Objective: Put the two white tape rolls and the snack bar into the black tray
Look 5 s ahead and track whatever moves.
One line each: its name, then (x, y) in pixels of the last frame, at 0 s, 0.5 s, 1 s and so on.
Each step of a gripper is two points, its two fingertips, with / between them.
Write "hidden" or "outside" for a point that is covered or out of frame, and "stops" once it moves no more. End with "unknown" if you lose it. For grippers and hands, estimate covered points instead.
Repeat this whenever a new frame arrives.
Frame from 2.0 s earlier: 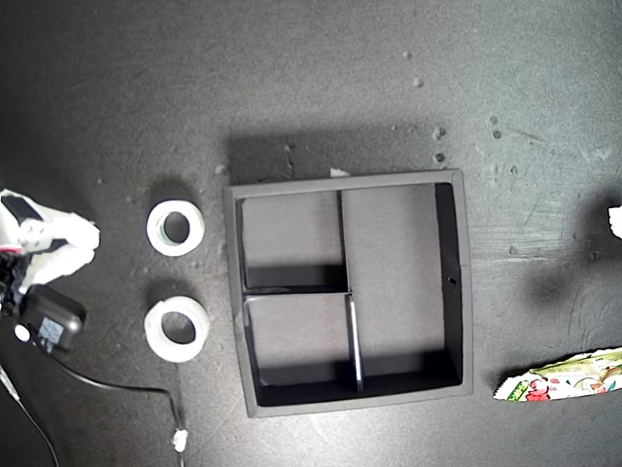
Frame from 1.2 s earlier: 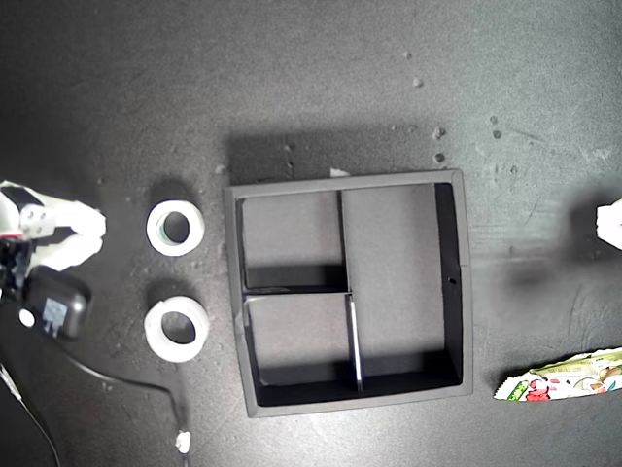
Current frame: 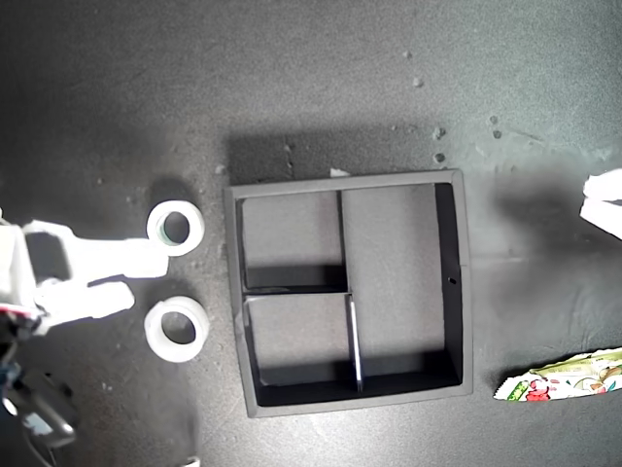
narrow white tape roll: (175, 228) (174, 225) (169, 225) (176, 242) (232, 292) (306, 357) (305, 368) (297, 362) stops
colorful wrapped snack bar: (587, 376) (587, 376) (587, 376) (587, 376) (587, 376) (587, 376) (587, 376) (590, 376) (611, 364) (613, 300) (618, 259)
left gripper: (167, 260)/(133, 297) (154, 244)/(162, 254) (144, 234)/(175, 226) (153, 247)/(175, 242) (206, 300)/(230, 292) (288, 374)/(310, 359) (286, 382)/(312, 367) (262, 360)/(306, 343) (151, 317)/(167, 303) (154, 342)/(179, 323) (152, 338)/(171, 315)
right gripper: (581, 211)/(586, 187) (599, 276)/(604, 259) (595, 321)/(598, 308) (558, 333)/(569, 343) (551, 352)/(579, 412) (563, 354)/(581, 425) (564, 347)/(583, 416) (567, 348)/(584, 403) (592, 343)/(599, 371) (602, 277)/(613, 301) (605, 281)/(619, 252)

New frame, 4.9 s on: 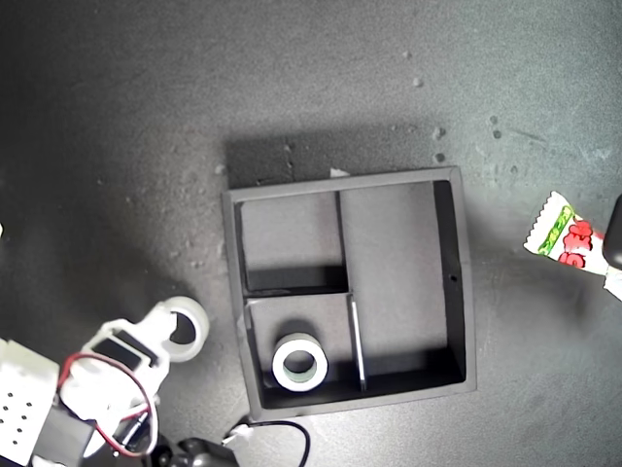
wide white tape roll: (177, 329) (179, 332) (171, 321) (178, 271) (223, 221) (257, 248) (276, 236) (285, 225) (282, 232) (277, 242) (274, 248)
colorful wrapped snack bar: (618, 263) (616, 237) (604, 190) (591, 171) (602, 196) (595, 207) (504, 249) (473, 253) (448, 258) (419, 264) (401, 269)
left gripper: (151, 338)/(170, 313) (158, 342)/(177, 323) (154, 332)/(173, 318) (158, 279)/(181, 270) (202, 230)/(225, 221) (236, 252)/(261, 246) (260, 242)/(284, 233) (266, 245)/(296, 235) (214, 234)/(233, 237) (149, 219)/(150, 238) (109, 216)/(101, 243)
right gripper: (605, 284)/(619, 256) (602, 258)/(617, 229) (583, 208)/(604, 178) (550, 188)/(585, 148) (569, 209)/(601, 179) (559, 221)/(564, 182) (465, 259)/(473, 247) (434, 266)/(443, 261) (426, 259)/(428, 251) (420, 250)/(412, 238) (451, 240)/(441, 225)

